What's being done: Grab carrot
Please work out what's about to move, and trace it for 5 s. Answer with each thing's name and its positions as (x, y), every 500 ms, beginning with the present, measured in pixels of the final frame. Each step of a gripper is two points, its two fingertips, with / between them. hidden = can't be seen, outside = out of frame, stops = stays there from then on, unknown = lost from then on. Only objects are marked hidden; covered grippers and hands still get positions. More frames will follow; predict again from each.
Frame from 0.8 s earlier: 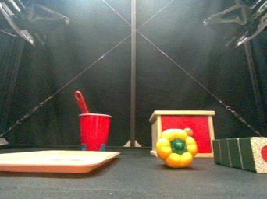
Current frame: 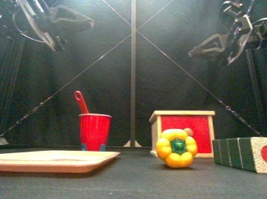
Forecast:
left gripper: (93, 22)/(91, 26) (121, 34)/(121, 45) (135, 43)/(134, 60) (137, 47)/(135, 65) (133, 48)/(132, 66) (116, 50)/(116, 66) (111, 54)/(112, 69) (109, 56)/(110, 71) (107, 59)/(109, 73) (105, 61)/(107, 76) (102, 62)/(104, 76)
right gripper: (189, 53)/(191, 56) (187, 65)/(188, 67) (187, 70)/(188, 72) (199, 69)/(201, 71) (229, 67)/(232, 67) outside outside outside outside outside outside

